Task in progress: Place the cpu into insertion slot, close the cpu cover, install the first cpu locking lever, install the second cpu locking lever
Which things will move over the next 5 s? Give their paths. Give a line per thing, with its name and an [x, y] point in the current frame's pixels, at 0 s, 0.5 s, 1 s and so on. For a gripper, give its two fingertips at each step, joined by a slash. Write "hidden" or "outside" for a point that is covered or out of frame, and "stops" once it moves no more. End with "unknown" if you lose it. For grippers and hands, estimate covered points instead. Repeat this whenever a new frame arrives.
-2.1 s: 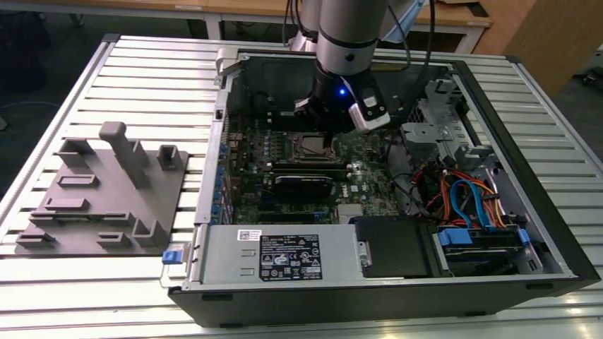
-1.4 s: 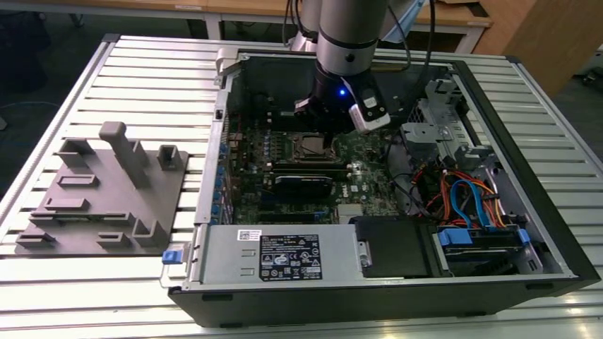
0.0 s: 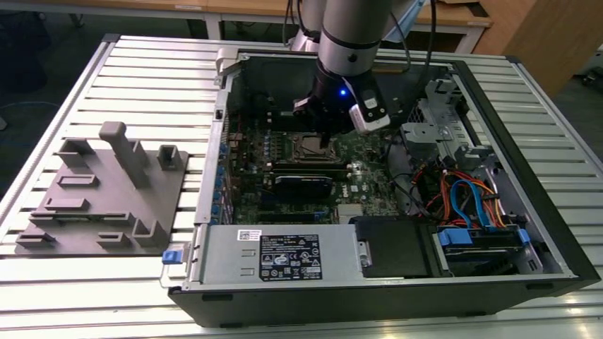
gripper: [322, 150]/[322, 150] [322, 153]/[322, 153] [321, 155]/[321, 155] [315, 156]/[315, 156] [310, 157]/[310, 157] [306, 158]/[306, 158] [305, 159]/[305, 159] [304, 159]/[304, 159] [303, 160]/[303, 160] [300, 161]/[300, 161] [298, 163]/[298, 163]

